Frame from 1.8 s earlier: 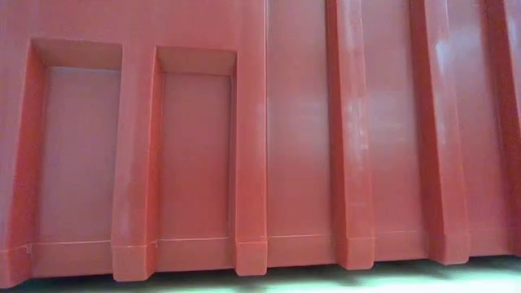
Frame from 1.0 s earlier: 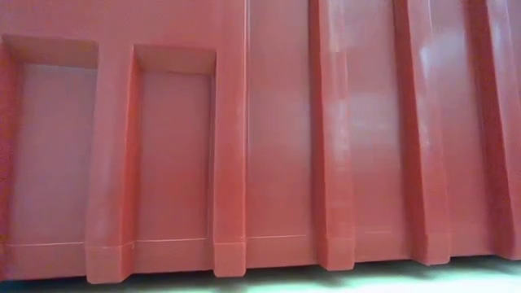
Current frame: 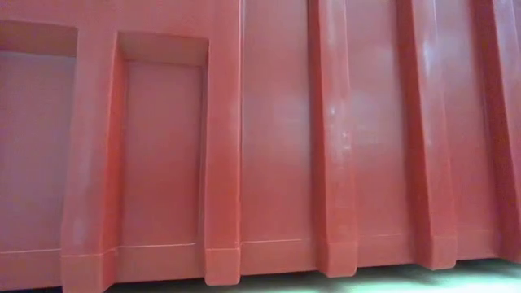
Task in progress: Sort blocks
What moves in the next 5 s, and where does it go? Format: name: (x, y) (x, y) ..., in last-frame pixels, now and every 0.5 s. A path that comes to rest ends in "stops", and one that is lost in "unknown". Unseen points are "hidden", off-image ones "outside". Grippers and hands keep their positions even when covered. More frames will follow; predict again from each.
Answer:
red plastic bin: (239, 134) (236, 134) (236, 134) (231, 134) (226, 134) (225, 134) (225, 134) (221, 134) (187, 135) (185, 135) (190, 134)

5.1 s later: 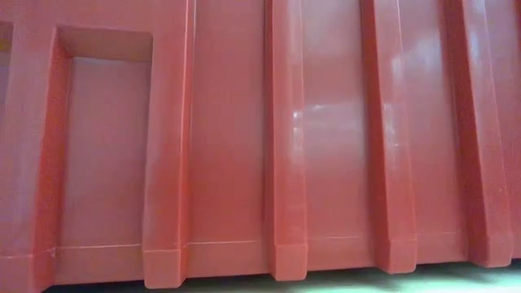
red plastic bin: (191, 134) (191, 134) (197, 134) (203, 134) (212, 135) (223, 135) (230, 136) stops

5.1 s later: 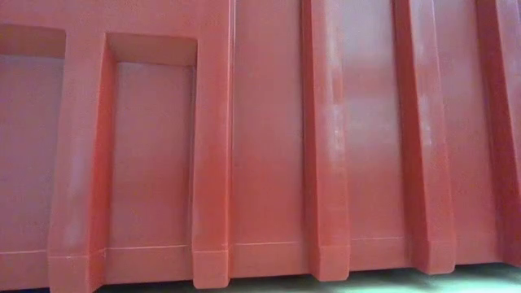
red plastic bin: (230, 136) (230, 136) (238, 136) (239, 135) (240, 135) (240, 135) (239, 134) (246, 134) (271, 134) (294, 137) (309, 140)

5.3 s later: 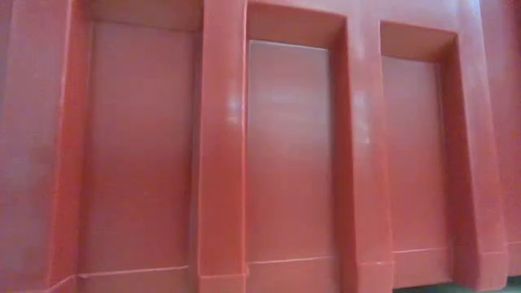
red plastic bin: (317, 142) (317, 142) (317, 142) (317, 142) (317, 142) (317, 142) (317, 142) (306, 140) (287, 135) (268, 131) (265, 130)

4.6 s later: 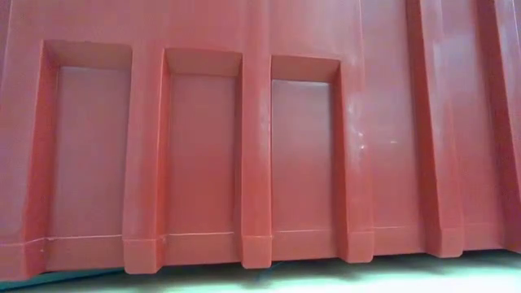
red plastic bin: (265, 130) (265, 130) (285, 132) (284, 132) (284, 132) (284, 132) (282, 132) (271, 130) (256, 128) (252, 127) (257, 127)

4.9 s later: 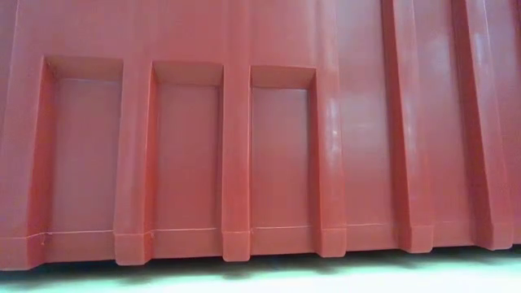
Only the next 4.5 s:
red plastic bin: (252, 127) (275, 129) (265, 127) (256, 125) (246, 124) stops

